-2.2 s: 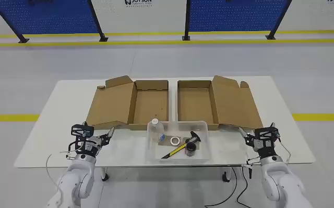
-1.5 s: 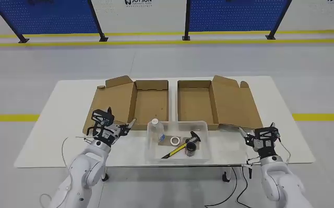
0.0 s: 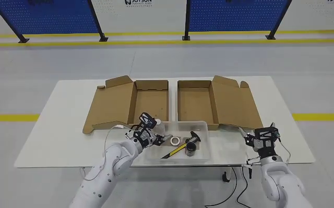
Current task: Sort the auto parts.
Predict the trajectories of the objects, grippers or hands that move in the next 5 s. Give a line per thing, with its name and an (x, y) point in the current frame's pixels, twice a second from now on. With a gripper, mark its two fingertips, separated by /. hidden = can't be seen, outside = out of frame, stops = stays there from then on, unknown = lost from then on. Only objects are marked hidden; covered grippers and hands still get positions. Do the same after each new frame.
clear plastic water bottle: (159, 132) (161, 134) (170, 134) (182, 134) (182, 133) (183, 133) (183, 133) (183, 133) (182, 135) (182, 136) (182, 138)
white ring: (175, 141) (175, 141) (177, 141) (178, 142) (178, 142) (178, 142) (178, 142) (178, 142) (177, 144) (175, 147) (175, 150)
robot's left gripper: (152, 119)/(172, 137) (156, 120)/(174, 138) (160, 121)/(174, 135) (166, 125)/(166, 125) (162, 120)/(175, 137) (160, 117)/(177, 141) (173, 117)/(185, 143) (176, 121)/(184, 144) (176, 123)/(182, 144) (176, 126)/(181, 144) (177, 128)/(181, 145)

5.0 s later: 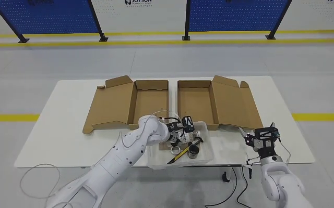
white ring: (175, 150) (175, 151) (174, 151) (174, 151) (174, 151) (173, 154) stops

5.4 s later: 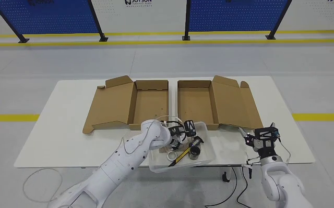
clear plastic water bottle: (180, 139) (178, 141) (179, 141) (179, 141) (180, 140) (181, 137) (175, 129) (167, 120) (160, 110) (151, 101) (149, 99)
robot's left gripper: (178, 133)/(181, 146) (176, 135)/(179, 147) (176, 135)/(179, 147) (174, 130)/(181, 154) (175, 133)/(181, 152) (177, 131)/(181, 145) (175, 122)/(182, 137) (169, 105)/(182, 118) (155, 102)/(171, 112) (143, 96)/(159, 104) (143, 97)/(158, 104)

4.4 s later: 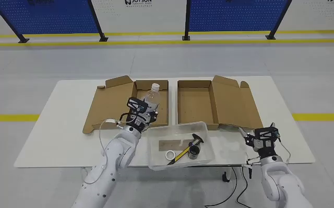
clear plastic water bottle: (151, 101) (150, 100) (146, 96) (146, 99) (144, 102) (144, 104) stops
robot's left gripper: (145, 98)/(160, 105) (143, 97)/(158, 104) (141, 95)/(156, 98) (139, 101)/(153, 102) (136, 103)/(153, 105) (137, 97)/(161, 99) (158, 106)/(181, 109) (178, 129)/(201, 133) (176, 137)/(201, 144) (177, 141)/(199, 150) (182, 143)/(195, 149)

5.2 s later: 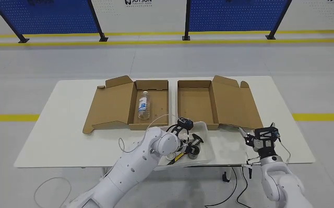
black cylindrical part: (194, 152) (192, 152) (189, 144) (185, 131) (180, 117) (158, 106) (151, 105) (156, 110) (158, 112) stops
robot's left gripper: (183, 145)/(195, 150) (184, 146)/(194, 152) (190, 147)/(191, 147) (191, 136)/(191, 136) (180, 119)/(180, 119) (146, 101)/(147, 101) (147, 105)/(148, 105) (153, 108)/(154, 108) (155, 112)/(156, 112) (150, 110)/(159, 111) (145, 103)/(164, 106)

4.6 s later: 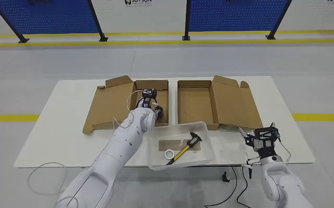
white ring: (170, 154) (170, 154) (170, 154) (170, 154) (170, 154) (170, 154) (170, 154) (170, 154) (170, 154) (171, 151) (172, 144)
robot's left gripper: (149, 109)/(160, 111) (145, 101)/(165, 104) (151, 104)/(171, 110) (165, 130)/(176, 140) (163, 140)/(172, 150) (164, 143)/(172, 153) (165, 147)/(173, 157) (166, 146)/(173, 155) (167, 149)/(172, 155) (169, 150)/(169, 151) (169, 141)/(169, 141)

